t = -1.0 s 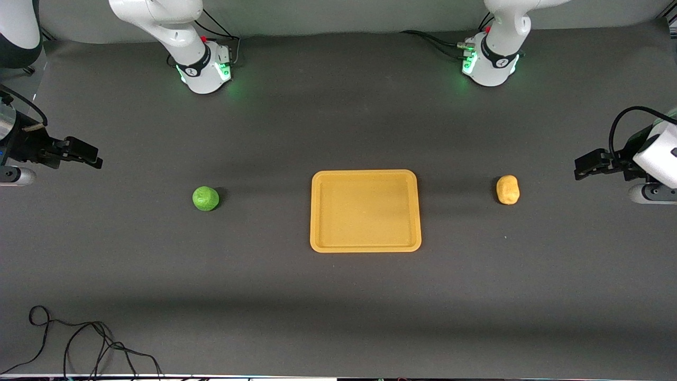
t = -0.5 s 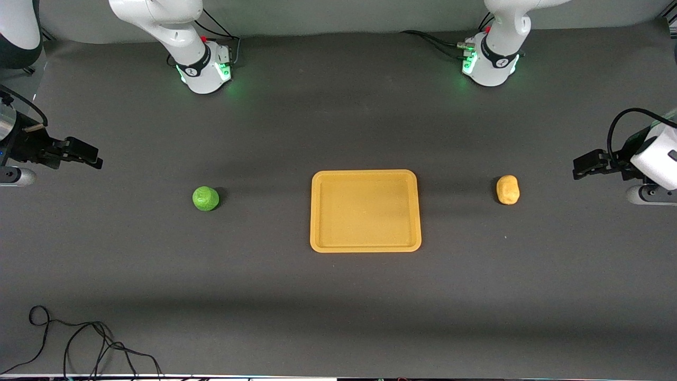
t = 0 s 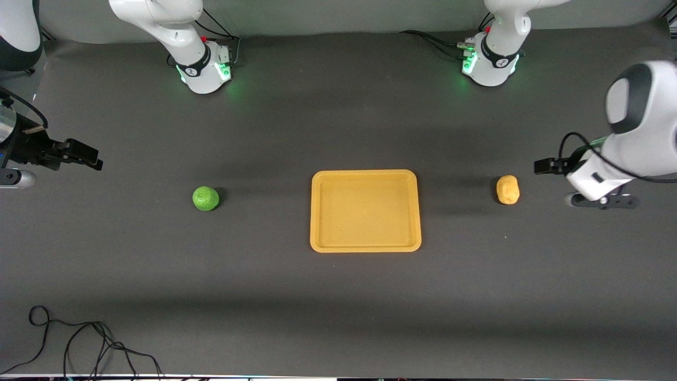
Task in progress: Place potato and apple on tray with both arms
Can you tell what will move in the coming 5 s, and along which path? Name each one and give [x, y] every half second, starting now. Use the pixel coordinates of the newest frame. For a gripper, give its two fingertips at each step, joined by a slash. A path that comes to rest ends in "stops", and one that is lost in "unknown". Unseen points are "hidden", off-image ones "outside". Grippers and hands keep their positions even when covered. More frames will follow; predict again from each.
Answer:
green apple: [205, 198] [205, 198] [205, 198] [205, 198] [205, 198] [205, 198] [205, 198] [201, 197] [167, 193] [143, 183] [185, 179]
yellow potato: [508, 189] [508, 189] [508, 189] [508, 189] [504, 190] [459, 197] [414, 205] [404, 216] stops
robot's left gripper: [537, 171]/[573, 172] [506, 171]/[536, 172] [497, 185]/[526, 187] [495, 185]/[522, 187] [494, 191]/[516, 193] [496, 189]/[513, 189] [406, 202]/[424, 198] [395, 215]/[412, 211] [394, 219]/[420, 213] [434, 210]/[467, 204] [517, 187]/[559, 188]
robot's right gripper: [61, 166]/[100, 167] [82, 168]/[121, 166] [111, 158]/[148, 155] [144, 181]/[176, 178] [173, 201]/[202, 200] [193, 206]/[219, 204] [197, 202]/[222, 201] [195, 203]/[215, 201] [163, 197]/[186, 195] [128, 184]/[155, 181] [172, 184]/[201, 183]

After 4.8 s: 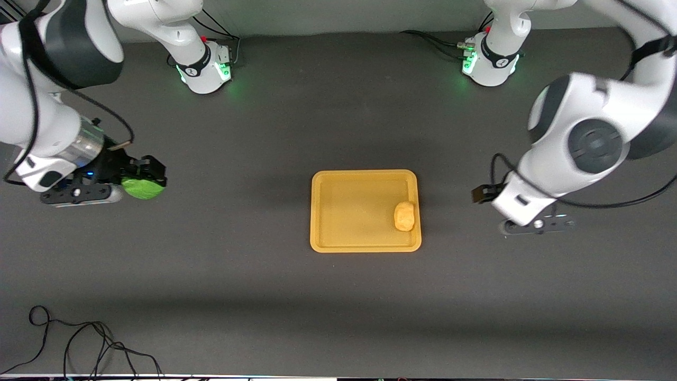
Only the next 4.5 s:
green apple: [143, 181] [231, 178] [302, 188] [360, 200] [360, 215] stops
robot's left gripper: [481, 200]/[519, 197] [557, 173]/[600, 175] [577, 169]/[622, 169] [598, 169]/[642, 167] [613, 164]/[659, 161] [605, 152]/[652, 152] [599, 156]/[646, 155] [599, 164]/[647, 165] [600, 170]/[648, 170] [600, 173]/[647, 173]
robot's right gripper: [135, 185]/[162, 183] [226, 179]/[255, 179] [328, 166]/[356, 168] [343, 202]/[367, 204] [348, 216]/[369, 217] [346, 218]/[375, 220] [308, 177]/[345, 183] [192, 174]/[233, 179] [87, 174]/[126, 176] [55, 175]/[94, 177]

